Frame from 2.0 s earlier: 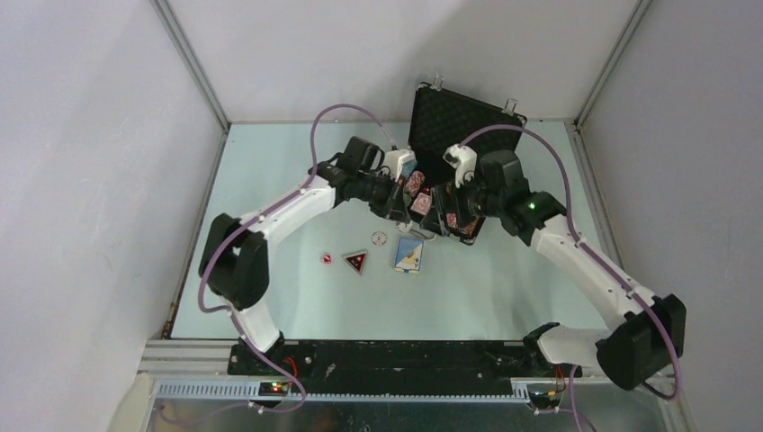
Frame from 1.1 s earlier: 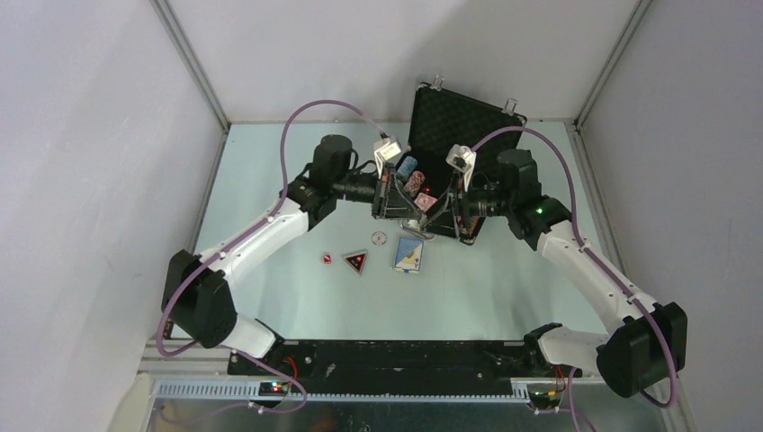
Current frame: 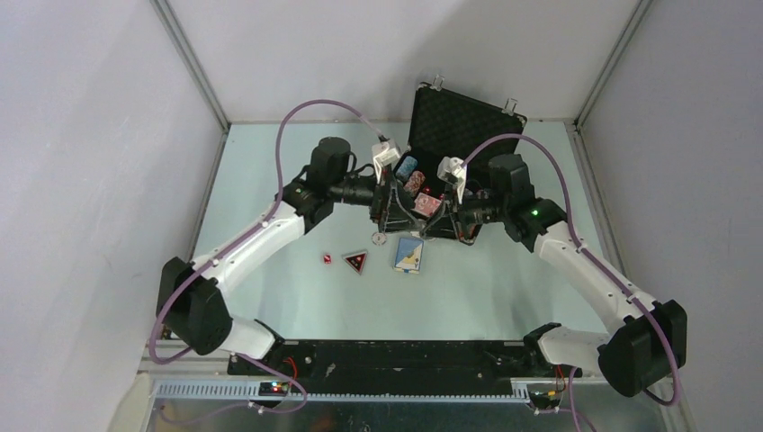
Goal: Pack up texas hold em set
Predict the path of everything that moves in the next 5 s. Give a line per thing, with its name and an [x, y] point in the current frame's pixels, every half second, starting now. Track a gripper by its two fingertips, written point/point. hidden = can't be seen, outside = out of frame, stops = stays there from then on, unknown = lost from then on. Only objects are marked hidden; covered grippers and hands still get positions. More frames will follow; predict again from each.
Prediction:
whitish poker chip: [417, 232] [449, 220] [449, 220] [449, 220] hidden hidden hidden hidden hidden hidden hidden
robot's left gripper: [416, 206]/[422, 226] [369, 189]/[393, 205] [344, 201]/[372, 215] [340, 204]/[369, 217] [339, 204]/[368, 217] [339, 205]/[368, 217] [339, 205]/[368, 217] [339, 206]/[368, 218] [313, 206]/[346, 209] [307, 223]/[340, 222] [305, 233]/[337, 233]
robot's right gripper: [421, 230]/[421, 228] [453, 222]/[454, 221] [453, 220]/[454, 219] [451, 217]/[453, 216] [451, 220]/[452, 219] [456, 221]/[457, 219] [454, 223]/[457, 220] [453, 223]/[458, 217] [425, 234]/[450, 209] [441, 241]/[477, 238] [418, 252]/[452, 253]

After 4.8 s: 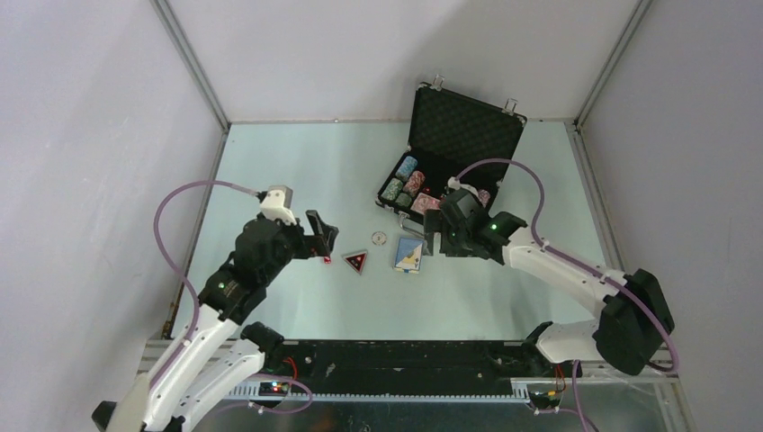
blue card deck: [409, 254] [409, 254] [409, 254] [408, 248] [407, 242] [411, 232] [443, 194] [450, 181] stops
robot's left gripper: [304, 228]/[336, 228] [307, 239]/[338, 239] [307, 240]/[338, 240] [307, 241]/[338, 241] [307, 241]/[338, 241] [307, 241]/[338, 241] [308, 242]/[339, 242] [310, 244]/[341, 244] [311, 237]/[342, 237] stops
robot's right gripper: [424, 248]/[458, 249] [398, 253]/[431, 256] [390, 248]/[423, 252] [393, 255]/[421, 256] [396, 256]/[419, 255] [399, 229]/[422, 224] [437, 181]/[460, 177] [433, 164]/[453, 155] [439, 171]/[453, 157] [444, 177]/[456, 162] [443, 189]/[451, 172]

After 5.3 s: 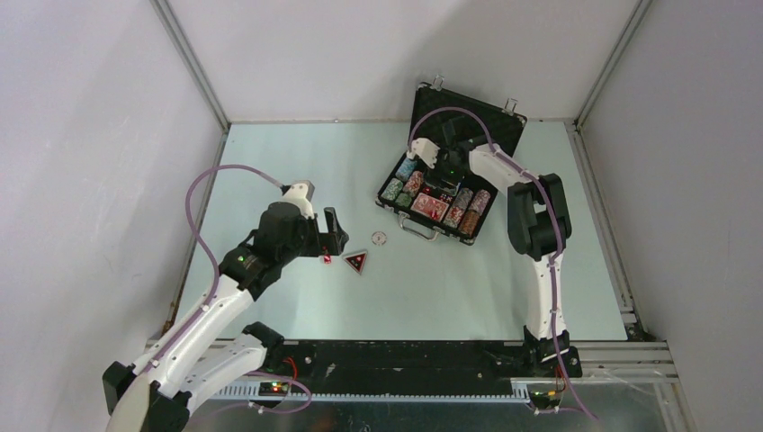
robot's right gripper: [443, 190]/[449, 171] [444, 187]/[455, 161] [438, 165]/[458, 140] [444, 164]/[475, 155] [451, 171]/[485, 170] [424, 204]/[449, 206] [411, 225]/[434, 225] [412, 212]/[429, 212] [428, 208]/[442, 211] stops

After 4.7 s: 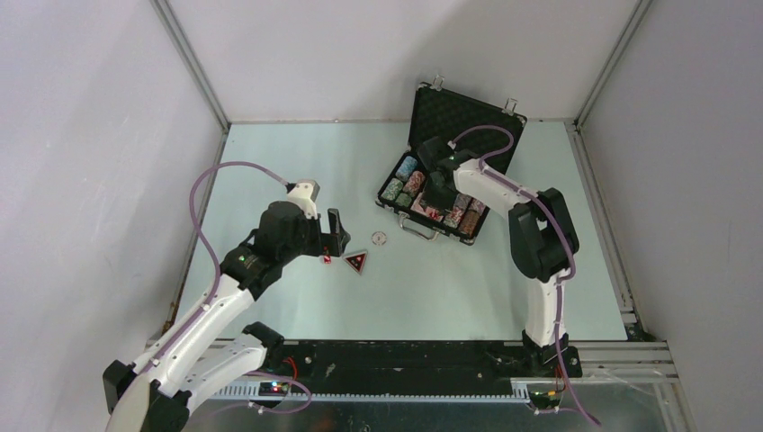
red die: [435, 215] [435, 215] [435, 215] [435, 215] [436, 215] [438, 215] [438, 212] [441, 183] [444, 196] stops
robot's right gripper: [428, 209]/[438, 213] [432, 211]/[438, 214] [438, 207]/[443, 209] [437, 181]/[443, 183] [436, 211]/[446, 213] [433, 215]/[443, 217] [436, 211]/[440, 212] [439, 183]/[443, 185] stops

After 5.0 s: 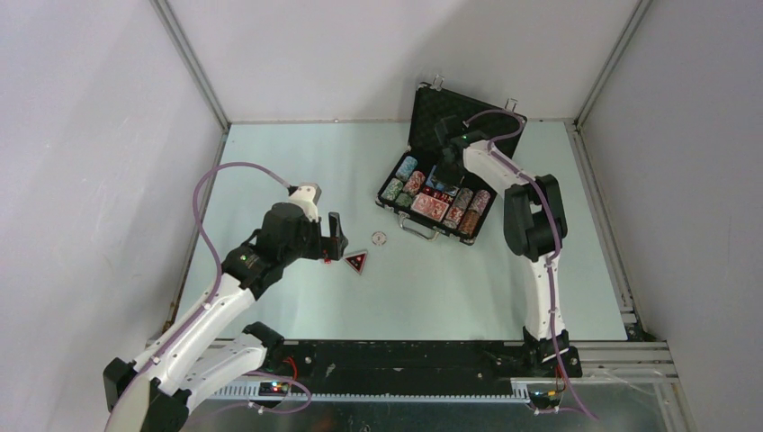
red die: [327, 258] [327, 258] [327, 258] [327, 258] [327, 258] [327, 258] [327, 256] [330, 248] hidden hidden [427, 191]
robot's left gripper: [314, 236]/[346, 240] [311, 240]/[343, 241] [304, 239]/[336, 229] [299, 242]/[326, 222] [307, 252]/[330, 229] [313, 256]/[332, 245] [324, 262]/[331, 259] [345, 231]/[349, 231] [412, 203]/[415, 202] [416, 195]/[436, 189] [389, 198]/[413, 194]
robot's right gripper: [437, 186]/[444, 189] [449, 183]/[457, 186] [448, 185]/[458, 185] [444, 194]/[468, 185] [441, 200]/[462, 188] [440, 202]/[460, 190] [440, 202]/[459, 191] [442, 201]/[461, 191] [447, 200]/[466, 192] [454, 199]/[474, 194] [450, 198]/[467, 197]

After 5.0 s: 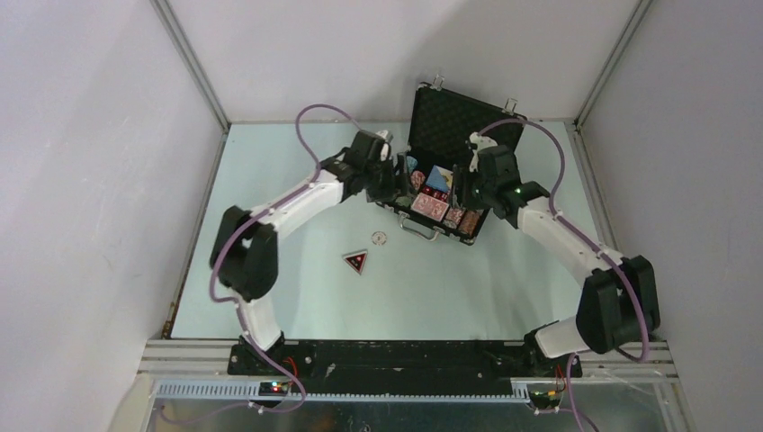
robot's left gripper: [392, 197]/[415, 193] [357, 206]/[381, 204] [342, 207]/[366, 205] [339, 209]/[364, 207] stops
robot's right gripper: [450, 199]/[467, 198] [449, 182]/[461, 182] [447, 183]/[459, 184] [449, 189]/[458, 190] [448, 189]/[453, 190] [431, 183]/[436, 184] [428, 188]/[433, 190] [426, 188]/[436, 190] [427, 186]/[437, 188] [435, 186]/[438, 186] [433, 190]/[435, 190]

